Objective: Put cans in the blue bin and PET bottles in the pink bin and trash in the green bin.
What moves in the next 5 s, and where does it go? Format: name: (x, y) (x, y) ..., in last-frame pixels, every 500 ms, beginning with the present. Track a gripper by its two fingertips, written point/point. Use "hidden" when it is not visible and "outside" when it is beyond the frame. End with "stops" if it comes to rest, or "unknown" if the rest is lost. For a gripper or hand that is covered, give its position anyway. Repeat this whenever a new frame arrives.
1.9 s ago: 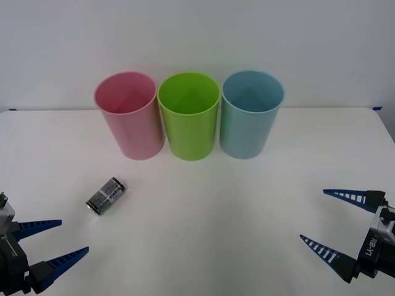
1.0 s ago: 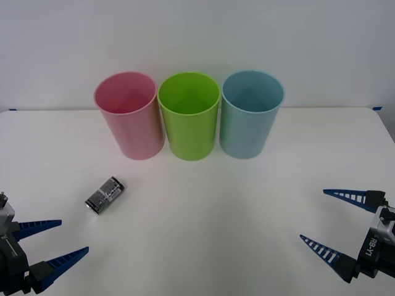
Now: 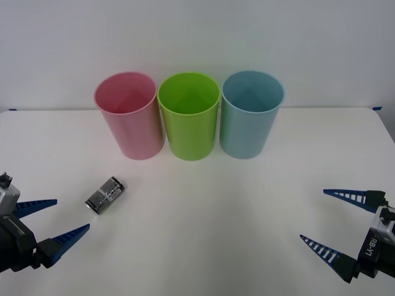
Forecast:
robot's left gripper: (86, 226)/(56, 203) (76, 215)/(42, 196) (80, 220)/(48, 200) (91, 209)/(60, 192) (105, 209)/(75, 194) (118, 201)/(89, 187) (128, 201)/(99, 187) (129, 199)/(100, 187) (129, 201)/(100, 189) (120, 195)/(110, 190) (117, 189)/(114, 188)

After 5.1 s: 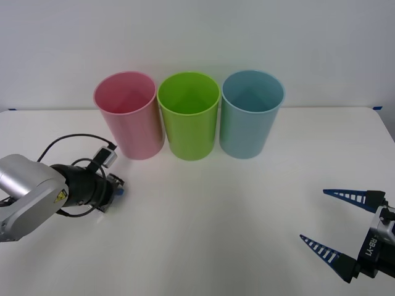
black drink can: (107, 193) (109, 194) (104, 201) (118, 183) (123, 149) (133, 110) (172, 72) (207, 52) (224, 53) (236, 59) (248, 65)
robot's left gripper: (118, 188)/(116, 186) (120, 188)/(118, 187) (117, 194)/(114, 192) (133, 176)/(131, 174) (138, 152)/(137, 149) (145, 97)/(143, 95) (185, 61)/(182, 59) (220, 38)/(217, 37) (251, 39)/(247, 39) (261, 47)/(258, 46) (260, 56)/(257, 55)

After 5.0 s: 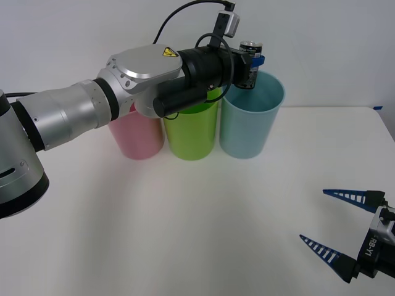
robot's left gripper: (260, 56)/(257, 55) (266, 57)/(246, 51) (274, 56)/(239, 46) (283, 46)/(247, 36) (284, 11)/(245, 3) outside (146, 39)/(121, 20) (113, 114)/(92, 87) (109, 170)/(87, 142) (111, 203)/(85, 179) (115, 221)/(89, 197)

